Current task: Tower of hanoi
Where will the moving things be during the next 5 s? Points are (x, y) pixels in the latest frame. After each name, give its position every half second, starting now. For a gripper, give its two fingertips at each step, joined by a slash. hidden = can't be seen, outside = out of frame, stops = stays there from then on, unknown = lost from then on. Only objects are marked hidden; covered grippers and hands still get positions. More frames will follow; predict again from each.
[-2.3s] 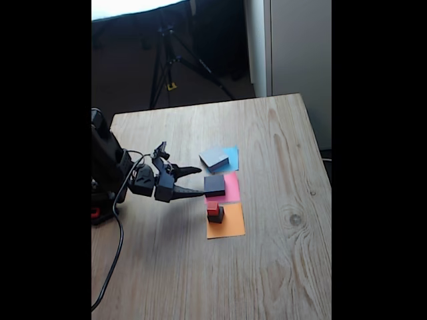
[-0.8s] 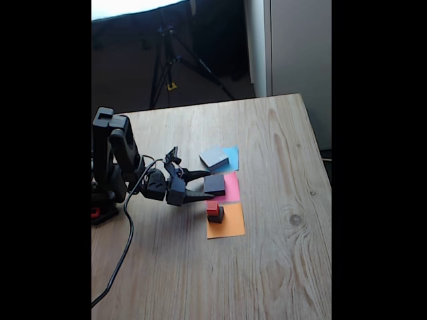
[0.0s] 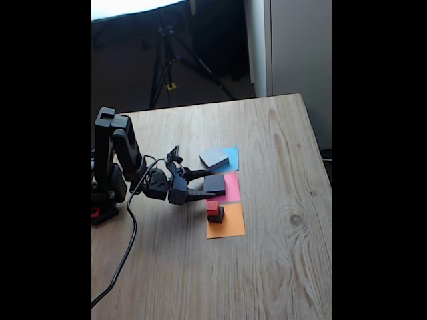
wide dark gray block: (215, 186) (215, 185) (217, 185) (218, 180) (219, 172) (205, 138) (177, 100) (170, 102) (189, 133) (203, 152) (208, 151)
black robot gripper: (216, 195)/(213, 173) (216, 196)/(213, 175) (216, 195)/(213, 177) (218, 191)/(215, 172) (219, 182)/(215, 163) (204, 147)/(201, 130) (175, 109)/(173, 95) (170, 111)/(167, 98) (190, 142)/(187, 129) (205, 160)/(200, 147) (209, 159)/(204, 147)

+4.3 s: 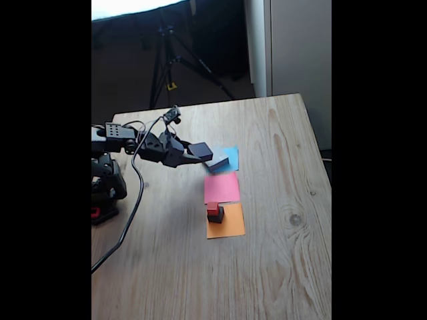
wide dark gray block: (201, 152) (206, 152) (210, 151) stops
black robot gripper: (203, 160)/(198, 147) (207, 160)/(202, 147) (211, 159)/(206, 147) (212, 159)/(207, 147) (213, 159)/(207, 146) (216, 159)/(206, 145) (217, 157)/(204, 141) (211, 149)/(202, 138) (191, 133)/(189, 129) (167, 135)/(167, 131) (157, 165)/(161, 158)

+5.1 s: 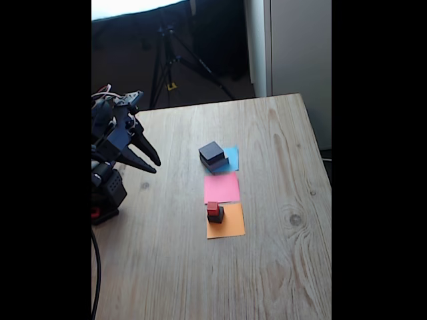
small red cube: (213, 209) (213, 209) (213, 209) (213, 209) (213, 209) (213, 209) (213, 209) (213, 208) (213, 207) (213, 207) (214, 183)
black robot gripper: (155, 172)/(160, 165) (173, 190)/(183, 166) (198, 203)/(206, 175) (210, 213)/(216, 185) (210, 217)/(217, 189) (213, 216)/(218, 190) (215, 215)/(220, 193) (216, 215)/(220, 199) (216, 214)/(218, 203) (216, 214)/(218, 203) (217, 190)/(218, 179)

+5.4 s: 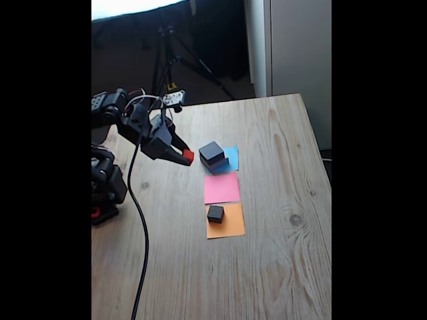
small red cube: (188, 157) (161, 127) (169, 139) (195, 174) (211, 179) (214, 183) (216, 185) (217, 187) stops
black robot gripper: (190, 164)/(191, 153) (164, 135)/(165, 124) (171, 147)/(172, 136) (199, 180)/(199, 170) (216, 185)/(214, 174) (218, 188)/(217, 178) (220, 190)/(219, 180) (221, 188)/(219, 173) (210, 182)/(208, 167) (181, 172)/(181, 164) (153, 165)/(156, 160)

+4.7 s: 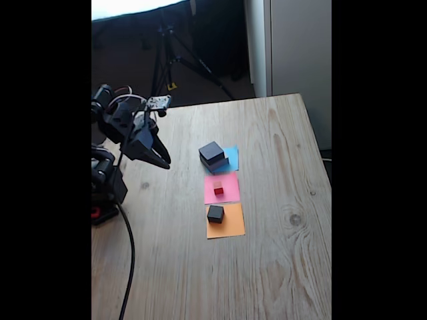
black robot gripper: (169, 168)/(170, 163) (143, 163)/(146, 158) (155, 183)/(165, 166) (181, 203)/(193, 171) (201, 212)/(211, 181) (210, 219)/(218, 189) (209, 223)/(216, 194) (209, 224)/(216, 197) (212, 225)/(218, 199) (215, 226)/(220, 202) (216, 227)/(221, 207)

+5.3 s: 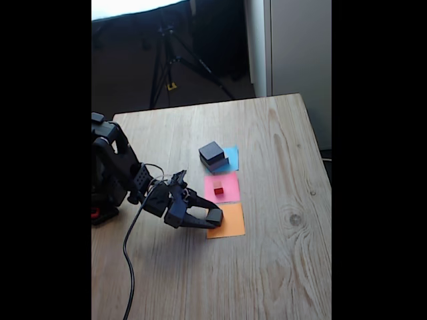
small black cube: (215, 217) (214, 216) (214, 212) (202, 180) (168, 132) (167, 125) (181, 129) (202, 142) (209, 146) stops
black robot gripper: (216, 227)/(220, 211) (216, 224)/(220, 210) (216, 220)/(220, 206) (205, 188)/(208, 174) (171, 140)/(172, 126) (169, 132)/(169, 120) (184, 135)/(182, 124) (206, 147)/(203, 137) (213, 152)/(209, 142) stops

